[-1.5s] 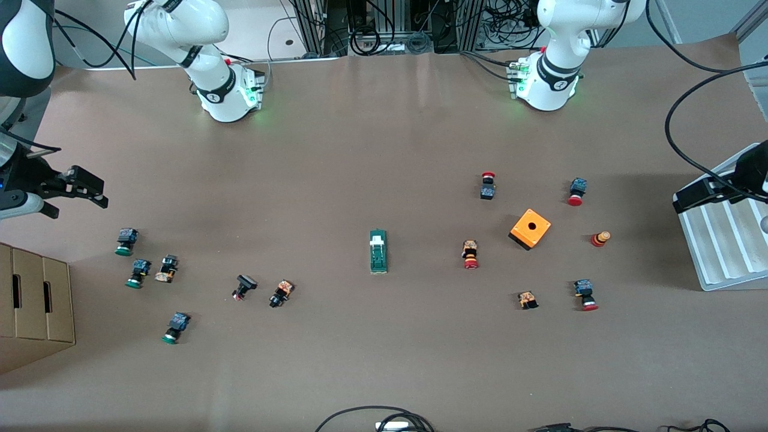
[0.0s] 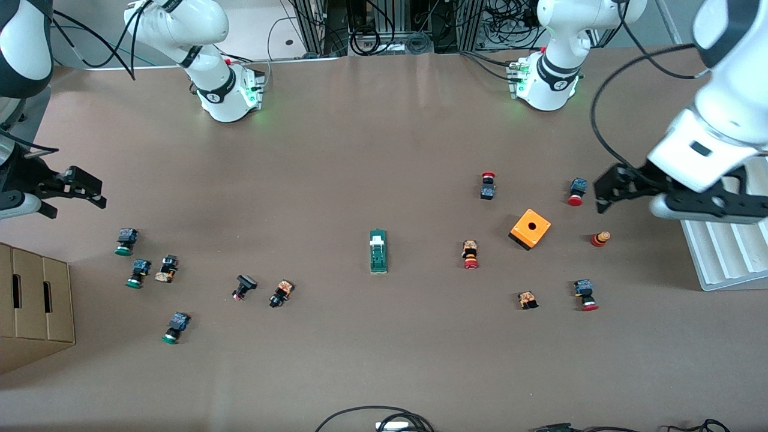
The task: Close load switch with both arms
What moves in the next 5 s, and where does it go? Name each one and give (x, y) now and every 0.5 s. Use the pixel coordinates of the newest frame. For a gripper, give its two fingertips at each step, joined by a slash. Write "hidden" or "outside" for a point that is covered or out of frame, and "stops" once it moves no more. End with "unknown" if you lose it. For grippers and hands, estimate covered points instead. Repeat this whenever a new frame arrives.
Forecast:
robot's left gripper: (599, 209)/(654, 212) (517, 184)/(573, 184) (442, 172)/(492, 161) (396, 179)/(438, 164) (370, 194)/(407, 178) (344, 193)/(382, 183) (343, 203)/(378, 196) (347, 210)/(380, 206) (359, 218)/(390, 213) (363, 220)/(393, 214) (365, 226)/(395, 221)
robot's right gripper: (59, 214)/(104, 205) (62, 216)/(106, 206) (63, 216)/(107, 207) (62, 216)/(106, 207) (59, 219)/(103, 210) (58, 219)/(103, 210) (58, 219)/(103, 211) (58, 220)/(103, 211) (62, 222)/(106, 213) (69, 228)/(112, 221) (89, 232)/(130, 231)

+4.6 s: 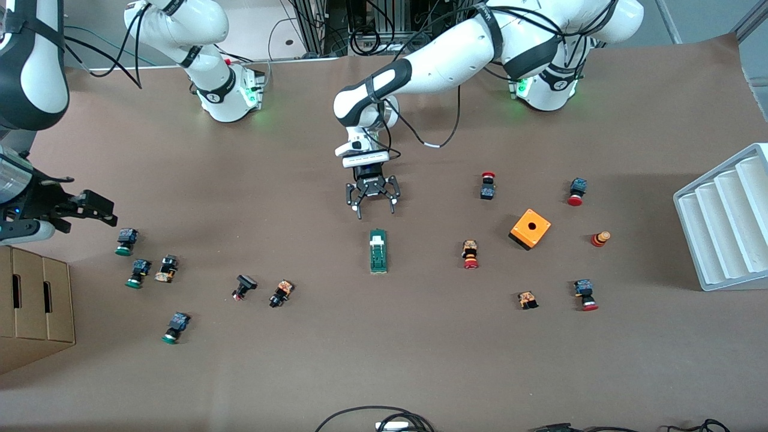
robot's left gripper: (363, 220)/(393, 215) (366, 227)/(396, 222) (363, 233)/(393, 229) (364, 236)/(394, 231) (367, 240)/(397, 236) (364, 242)/(394, 238) (365, 242)/(395, 239) (368, 244)/(392, 241) stops
robot's right gripper: (72, 229)/(115, 223) (94, 231)/(134, 232) (149, 230)/(183, 239) (223, 234)/(253, 250) (297, 227)/(321, 249) (339, 225)/(358, 250) (353, 233)/(369, 259) (365, 235)/(380, 261) (364, 238)/(378, 263) (369, 236)/(379, 257) (374, 234)/(381, 252)

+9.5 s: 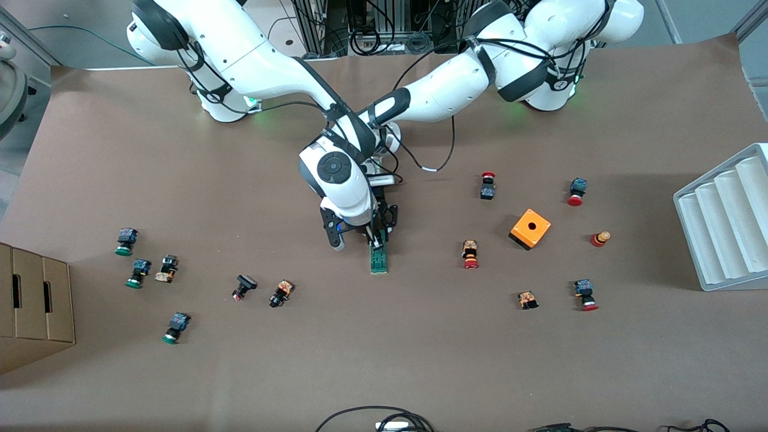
robot's right gripper: (377, 237)/(381, 247) (377, 239)/(380, 248) (374, 247)/(377, 257) (375, 251)/(377, 259) (376, 256)/(378, 265) (376, 259)/(379, 268) (376, 264)/(379, 273) (376, 267)/(379, 276) (376, 269)/(378, 278) (371, 268)/(375, 285) (330, 252)/(341, 284)

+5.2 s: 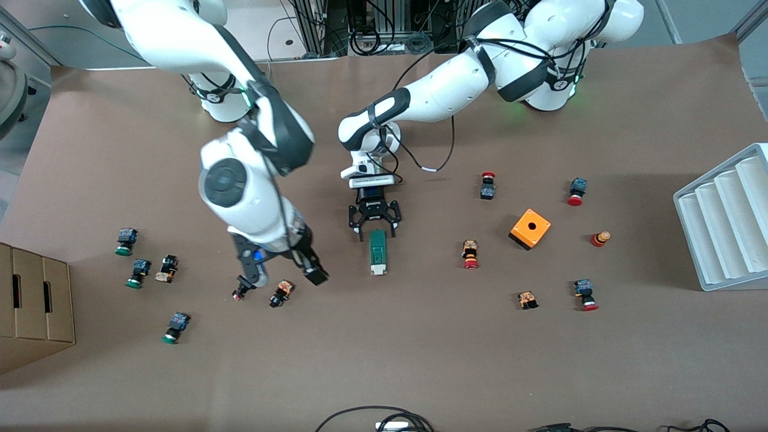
robot's left gripper: (364, 242)/(393, 238) (357, 240)/(387, 236) (346, 236)/(376, 232) (337, 230)/(369, 226) (338, 230)/(370, 226) (339, 230)/(371, 225) (339, 228)/(370, 223) (332, 220)/(365, 214) (329, 206)/(363, 199) (333, 196)/(371, 189) (342, 188)/(383, 184)
robot's right gripper: (310, 245)/(324, 277) (213, 230)/(240, 254) (98, 219)/(135, 228) (32, 207)/(76, 204) (37, 199)/(81, 195) (46, 200)/(89, 194) stops

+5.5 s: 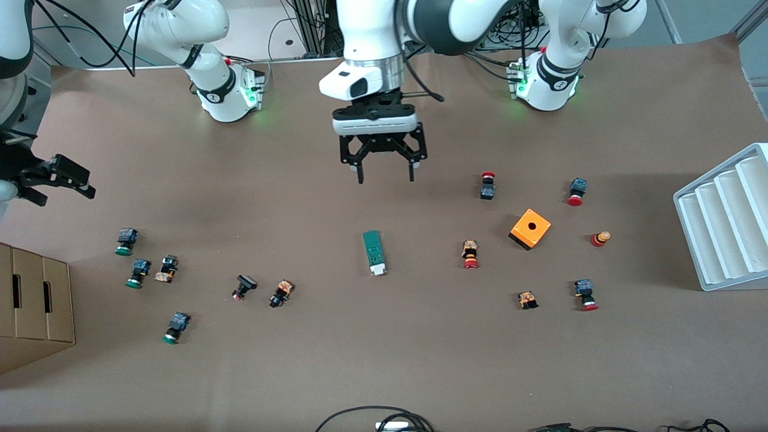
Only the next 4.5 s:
robot's left gripper: (363, 184)/(410, 181) (394, 188)/(445, 188) (448, 205)/(502, 204) (543, 236)/(595, 227) (584, 250)/(632, 237) (598, 260)/(641, 247) (649, 255)/(695, 246) (658, 241)/(702, 232) (682, 230)/(727, 220) (677, 219)/(723, 211)
robot's right gripper: (49, 202)/(93, 195) (46, 203)/(90, 196) (39, 203)/(84, 196) (39, 203)/(84, 195) (39, 203)/(84, 195) (37, 203)/(83, 194) stops

